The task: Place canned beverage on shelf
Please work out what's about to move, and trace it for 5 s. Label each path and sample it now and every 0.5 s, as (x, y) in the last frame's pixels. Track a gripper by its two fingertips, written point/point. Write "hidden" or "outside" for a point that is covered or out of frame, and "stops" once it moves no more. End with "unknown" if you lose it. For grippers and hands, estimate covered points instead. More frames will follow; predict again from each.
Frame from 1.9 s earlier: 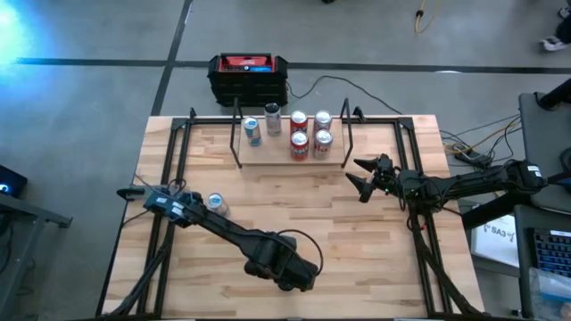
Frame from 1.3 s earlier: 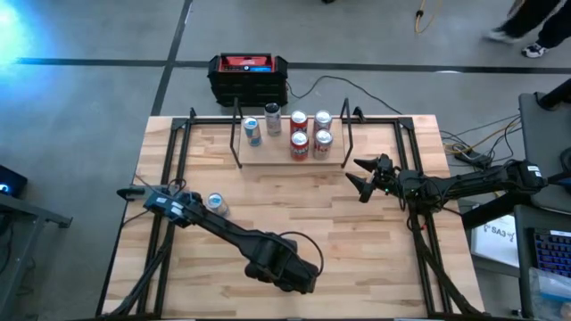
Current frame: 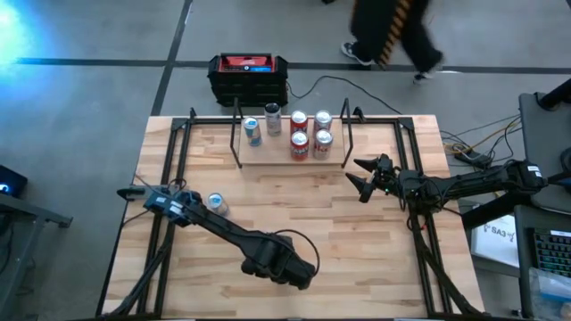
tall silver beverage can: hidden hidden hidden hidden hidden hidden hidden hidden (298, 213) (301, 219) (304, 226)
robot's left gripper: (276, 273)/(291, 276) (280, 240)/(295, 242) (285, 211)/(300, 213) (283, 199)/(298, 199) (280, 193)/(294, 190) (282, 194)/(296, 188) (287, 196)/(300, 189) (287, 197)/(301, 191) (279, 197)/(301, 189) (276, 196)/(298, 190) (287, 230)/(306, 229)

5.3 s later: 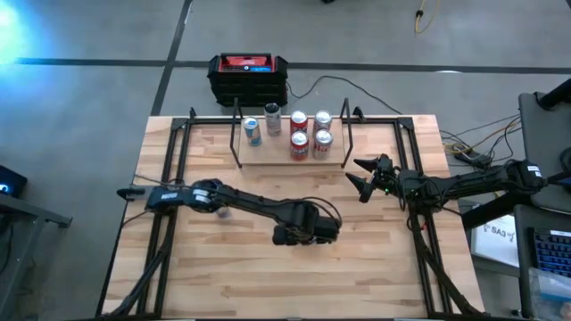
tall silver beverage can: hidden hidden hidden hidden hidden hidden hidden (317, 253) (316, 248) (314, 240) (309, 235)
robot's left gripper: (302, 240)/(316, 239) (305, 242)/(319, 238) (303, 240)/(322, 232) (304, 244)/(318, 237) (306, 244)/(318, 240) (315, 261)/(329, 257) (314, 272)/(329, 268) (314, 270)/(329, 266) (316, 262)/(331, 258) (322, 250)/(337, 245) (292, 234)/(313, 236)

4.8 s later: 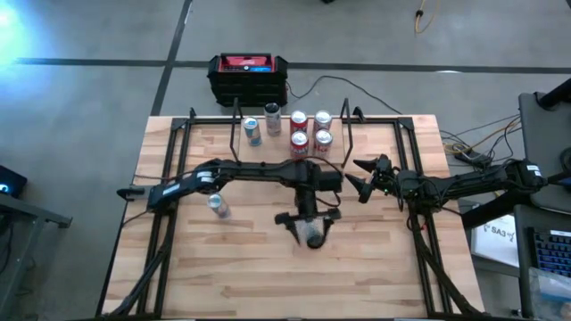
tall silver beverage can: (313, 235) (302, 235) (291, 235) (281, 235) (278, 235) (275, 235) (272, 235) (271, 235) (272, 235) (275, 234) (280, 230)
robot's left gripper: (301, 246)/(323, 243) (283, 220)/(300, 224) (283, 231)/(304, 232) (274, 236)/(296, 228) (272, 239)/(295, 232) (286, 227)/(309, 226) (282, 226)/(306, 231) (270, 251)/(293, 258) (263, 253)/(284, 258) (268, 249)/(289, 256) (271, 243)/(291, 251)

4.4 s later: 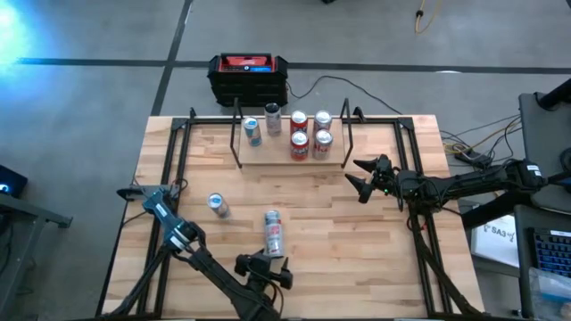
tall silver beverage can: (274, 235) (279, 231) (283, 227) (288, 224) (312, 217) (332, 211) (352, 205) (370, 200) (385, 195) (393, 193) (393, 193)
robot's left gripper: (267, 249)/(288, 257) (270, 244)/(291, 251) (277, 247)/(289, 252) (284, 251)/(285, 251) (280, 252)/(291, 256) (277, 249)/(299, 255) (300, 241)/(322, 258) (318, 235)/(340, 247) (342, 229)/(360, 252) (363, 205)/(371, 238) (349, 183)/(356, 218)

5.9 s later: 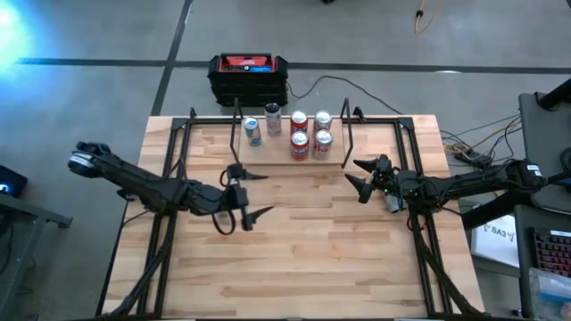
robot's left gripper: (269, 178)/(274, 204) (245, 180)/(249, 199) (243, 179)/(248, 200) (246, 181)/(251, 203) (249, 185)/(254, 207) (251, 187)/(257, 208) (253, 186)/(258, 208) (253, 187)/(258, 208) (254, 189)/(259, 210) (257, 190)/(262, 211) (239, 251)/(216, 265)
robot's right gripper: (345, 174)/(352, 161) (345, 174)/(352, 161) (345, 174)/(352, 161) (345, 174)/(352, 161) (345, 175)/(350, 164) (357, 177)/(370, 167) (376, 189)/(394, 181) (390, 195)/(408, 186) (386, 196)/(403, 188) (384, 200)/(401, 193) (380, 201)/(397, 193)

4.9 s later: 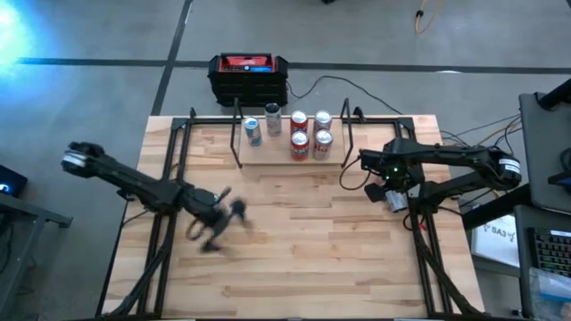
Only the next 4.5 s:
robot's left gripper: (256, 233)/(241, 253) (208, 257)/(180, 266) (225, 219)/(204, 236) (226, 188)/(214, 211) (218, 166)/(213, 190) (223, 165)/(220, 186) (216, 150)/(218, 169) stops

